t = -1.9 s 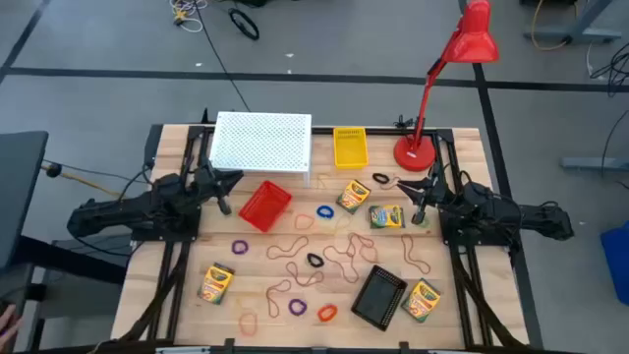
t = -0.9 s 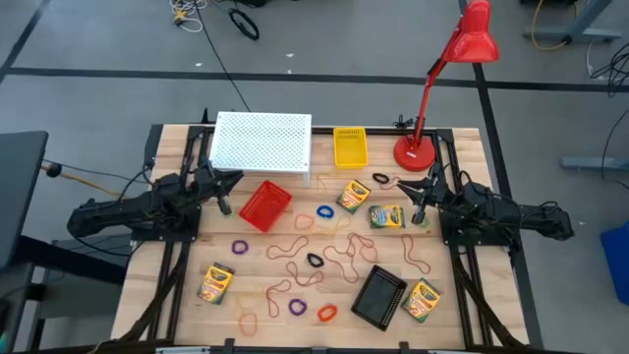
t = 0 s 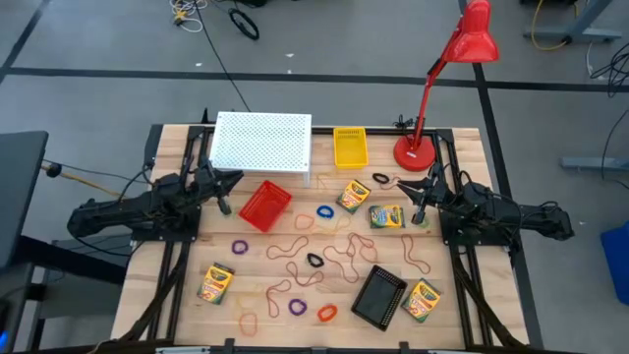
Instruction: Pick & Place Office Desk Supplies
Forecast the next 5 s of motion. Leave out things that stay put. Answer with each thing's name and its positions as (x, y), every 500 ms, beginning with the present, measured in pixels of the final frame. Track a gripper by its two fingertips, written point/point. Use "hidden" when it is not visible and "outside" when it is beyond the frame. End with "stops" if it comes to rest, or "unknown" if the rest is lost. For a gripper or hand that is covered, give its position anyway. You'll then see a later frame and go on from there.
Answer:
red plastic basket: (265, 206) (265, 206) (265, 206) (265, 206) (265, 206) (265, 206) (265, 206) (265, 206) (265, 206) (266, 215) (259, 191)
robot's left gripper: (243, 172)/(244, 174) (243, 172)/(244, 174) (243, 171)/(244, 174) (247, 186)/(247, 189) (260, 213)/(261, 213) (266, 219)/(269, 225) (259, 209)/(266, 218) (243, 203)/(250, 210) (246, 202)/(251, 206) (248, 211)/(249, 212) (241, 195)/(241, 195)

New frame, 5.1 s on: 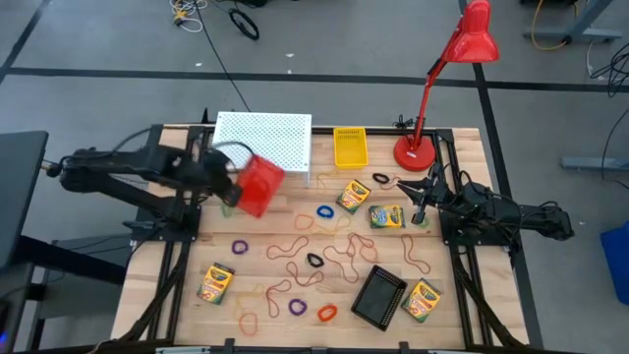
red plastic basket: (258, 185) (238, 144) (231, 132) (230, 135) stops
robot's left gripper: (234, 184)/(235, 185) (218, 143)/(219, 143) (213, 140)/(214, 140) (211, 141)/(213, 141) (209, 143)/(211, 143) (207, 143)/(212, 143) (210, 133)/(216, 135) (250, 148)/(250, 148) (249, 148)/(250, 148) (252, 153)/(252, 153) (296, 190)/(296, 191)

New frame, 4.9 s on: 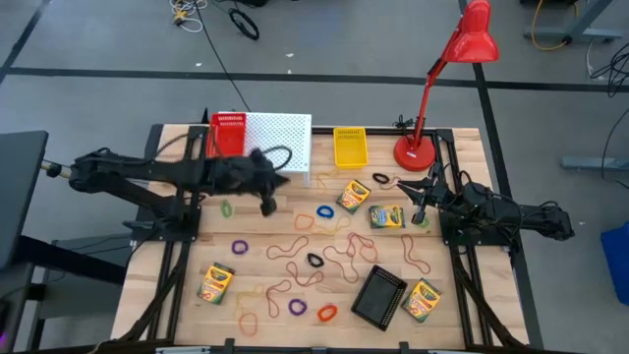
black plastic basket: (379, 297) (379, 297) (379, 297) (379, 297) (379, 297) (379, 297) (379, 297) (379, 297) (383, 301) (382, 302) (367, 296)
robot's left gripper: (291, 181)/(291, 181) (291, 200)/(291, 201) (278, 204)/(278, 204) (276, 207)/(276, 208) stops
robot's right gripper: (397, 184)/(398, 181) (397, 184)/(398, 181) (398, 180)/(400, 177) (400, 176)/(402, 173) (404, 179)/(405, 176) (383, 211)/(383, 211) (385, 247)/(386, 246) (385, 270)/(387, 264) (381, 277)/(382, 272) (387, 280)/(388, 272) (375, 279)/(375, 278)

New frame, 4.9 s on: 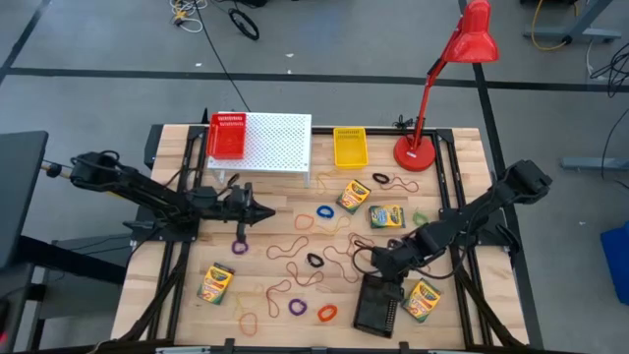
black plastic basket: (376, 306) (327, 259) (295, 238) (287, 233) (278, 227) stops
robot's left gripper: (276, 212)/(276, 213) (266, 201)/(266, 202) (254, 197)/(255, 198) (254, 199)/(254, 199) (255, 200)/(255, 200) (257, 207)/(257, 207) (265, 211)/(265, 211) (278, 231)/(278, 236) (278, 248)/(278, 259) (276, 246)/(277, 254) (277, 245)/(277, 246)
robot's right gripper: (381, 281)/(381, 280) (334, 228)/(334, 228) (290, 218)/(290, 218) (283, 209)/(283, 207) (283, 202)/(282, 195) (299, 218)/(299, 217) (327, 215)/(327, 214) (332, 217)/(333, 216) (333, 226)/(333, 225) stops

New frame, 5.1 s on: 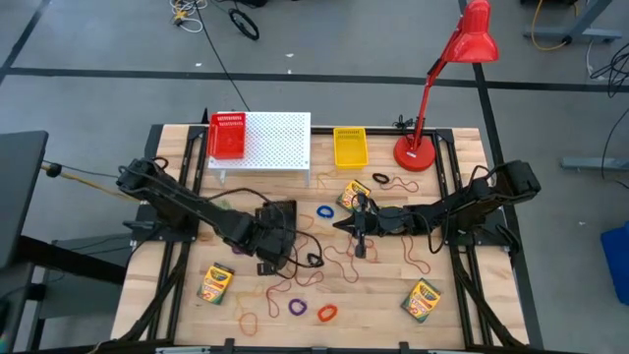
black plastic basket: (278, 224) (280, 178) (277, 148) (269, 140) (266, 136) stops
robot's left gripper: (279, 240)/(279, 241) (284, 205)/(284, 206) (278, 166)/(278, 167) (270, 158)/(271, 159) (268, 153)/(268, 154) (269, 159)/(269, 160) (269, 155)/(269, 156) (265, 155)/(265, 157) (265, 154)/(265, 157) (266, 155)/(267, 162) (262, 152)/(264, 163)

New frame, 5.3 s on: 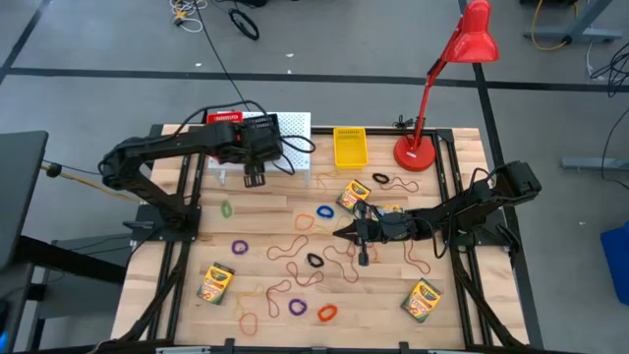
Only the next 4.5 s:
robot's left gripper: (258, 148)/(260, 162) (252, 139)/(256, 152) (241, 129)/(255, 140) (232, 128)/(248, 138) (238, 133)/(252, 142) (243, 138)/(250, 143) (242, 138)/(249, 143) (240, 130)/(250, 138) (270, 155)/(271, 162) (278, 160)/(278, 163)

